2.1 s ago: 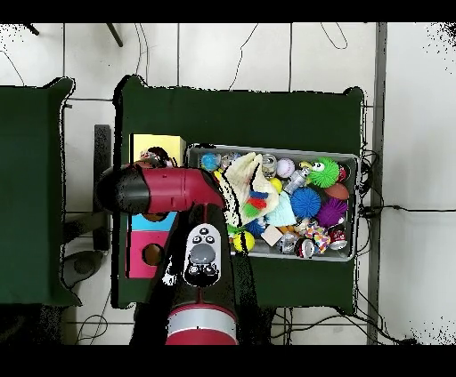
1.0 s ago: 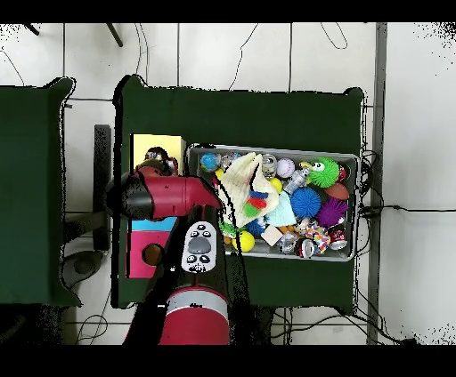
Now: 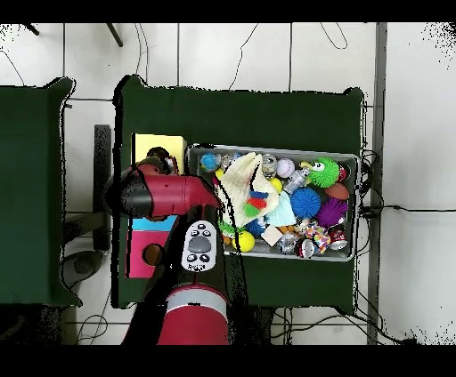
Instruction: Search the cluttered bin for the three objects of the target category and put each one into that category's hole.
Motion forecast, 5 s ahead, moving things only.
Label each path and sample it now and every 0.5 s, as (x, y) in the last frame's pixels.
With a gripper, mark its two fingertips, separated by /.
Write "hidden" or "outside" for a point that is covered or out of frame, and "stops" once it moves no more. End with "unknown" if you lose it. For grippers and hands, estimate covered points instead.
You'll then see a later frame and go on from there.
crumpled pink patterned paper: (159, 158) (158, 158) (156, 157) (156, 158) (154, 156) (153, 155) (159, 153) (161, 150) (157, 145) (155, 144) (155, 149)
gripper: (161, 157)/(169, 155) (167, 157)/(167, 157) (167, 158)/(167, 158) (162, 165)/(162, 165) (162, 167)/(162, 167) (165, 168)/(165, 168) (173, 168)/(173, 168) (173, 157)/(173, 157) (165, 154)/(165, 154) (162, 156)/(162, 156) (162, 159)/(162, 159)

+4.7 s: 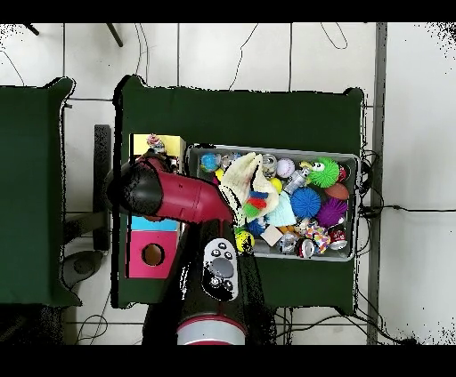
crumpled pink patterned paper: (155, 144) (155, 153) (155, 156) (155, 156) (154, 157) (154, 157) (157, 156) stops

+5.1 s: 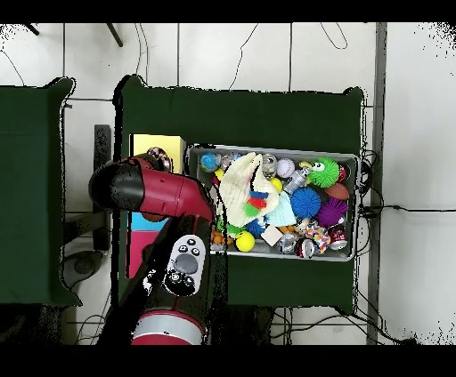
gripper: (154, 158)/(166, 158) (154, 158)/(166, 158) (153, 159)/(166, 159) (153, 160)/(165, 160) (161, 160)/(161, 160) (166, 157)/(166, 157) (170, 165)/(170, 165) (192, 167)/(192, 167) (241, 164)/(241, 164) (284, 174)/(284, 174) (302, 194)/(302, 194)

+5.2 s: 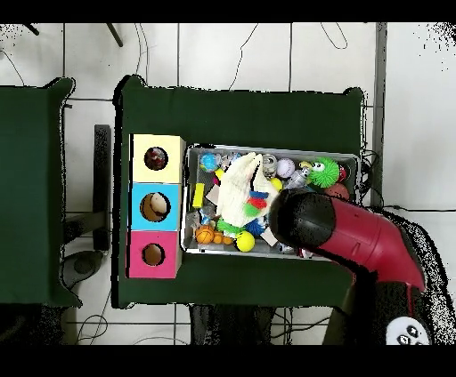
gripper: (310, 199)/(310, 199) (322, 201)/(322, 201) (320, 199)/(320, 199) (303, 198)/(319, 198) (294, 203)/(309, 201) (297, 208)/(312, 205) (299, 211)/(314, 208) (294, 221)/(308, 217) (299, 229)/(312, 225) (314, 231)/(328, 227) (311, 236)/(324, 232)

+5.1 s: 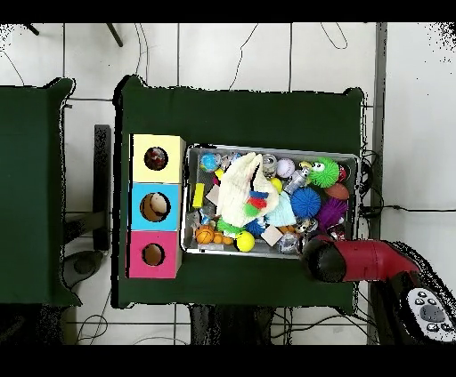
crumpled multicoloured dotted paper: (317, 239) (318, 238) (318, 237) (318, 237) hidden hidden (292, 186) (271, 163) (245, 152) (206, 147) (173, 151)
gripper: (310, 237)/(323, 233) (314, 231)/(322, 229) (318, 229)/(318, 229) (320, 228)/(320, 228) (314, 217)/(314, 217) (300, 199)/(300, 199) (289, 182)/(289, 182) (274, 163)/(274, 163) (245, 155)/(245, 155) (205, 148)/(205, 148) (178, 152)/(178, 152)

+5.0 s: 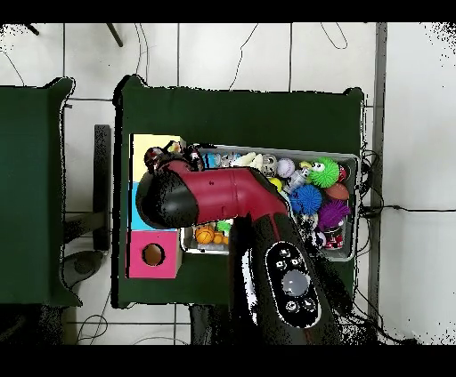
crumpled multicoloured dotted paper: (173, 151) (173, 150) (177, 150) (170, 153) (156, 155) (156, 156) (161, 157) (167, 157) (166, 156) (155, 156) (151, 156)
gripper: (178, 152)/(178, 152) (177, 150)/(177, 150) (184, 148)/(184, 148) (173, 153)/(173, 153) (158, 155)/(158, 155) (160, 154)/(160, 154) (168, 158)/(168, 158) (172, 156)/(172, 156) (172, 154)/(172, 154) (160, 154)/(160, 154) (155, 155)/(155, 155)

